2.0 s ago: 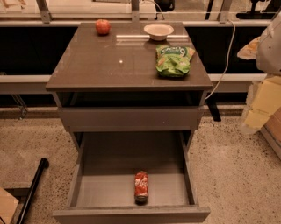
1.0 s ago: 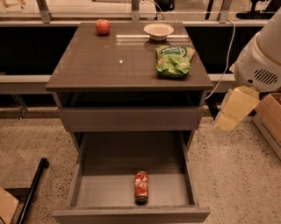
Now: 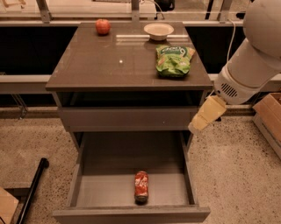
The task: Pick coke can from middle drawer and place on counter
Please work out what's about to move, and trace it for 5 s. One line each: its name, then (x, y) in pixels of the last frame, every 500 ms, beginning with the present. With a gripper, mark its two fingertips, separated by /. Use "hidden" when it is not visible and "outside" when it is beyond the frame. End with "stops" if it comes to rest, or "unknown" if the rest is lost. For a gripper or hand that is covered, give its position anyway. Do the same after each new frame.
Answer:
robot gripper with yellow fingers: (191, 130)/(198, 122) (184, 133)/(196, 125) (165, 141)/(191, 133) (159, 145)/(193, 138) (152, 150)/(194, 144) (147, 153)/(193, 151) (144, 157)/(189, 157) (136, 158)/(180, 162) (128, 163)/(171, 169) (120, 169)/(161, 176) (112, 175)/(152, 182)

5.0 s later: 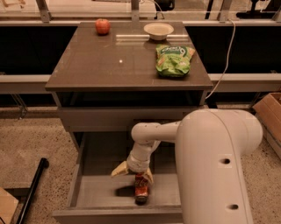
red coke can: (141, 187) (141, 188) (140, 189) (143, 186) (152, 176) (167, 157) (184, 139) (202, 99) (203, 82) (205, 64) (190, 52)
robot gripper with yellow fingers: (112, 175)/(152, 182) (120, 180)/(151, 185) (127, 184)/(150, 187) (135, 183)/(152, 185) (143, 171)/(162, 175) (157, 151)/(178, 154) (174, 133)/(192, 134) (190, 94)/(208, 96) (191, 76)/(208, 79) (193, 58)/(207, 61) (179, 46)/(191, 50)

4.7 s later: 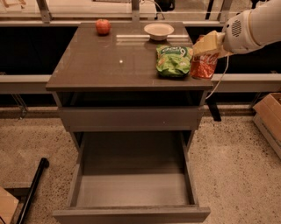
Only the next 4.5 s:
red coke can: (205, 58) (182, 49) (159, 39) (144, 39) (137, 40) (135, 44) (133, 48) (130, 53) (127, 60) (114, 58)
robot gripper with yellow fingers: (194, 52)/(207, 56) (171, 43)/(182, 47) (149, 34)/(157, 38) (134, 36)/(143, 39) (128, 37)/(136, 39) (126, 42)/(134, 42) (123, 47)/(131, 45) (118, 51)/(128, 46) (112, 53)/(125, 43) (107, 55)/(123, 40)

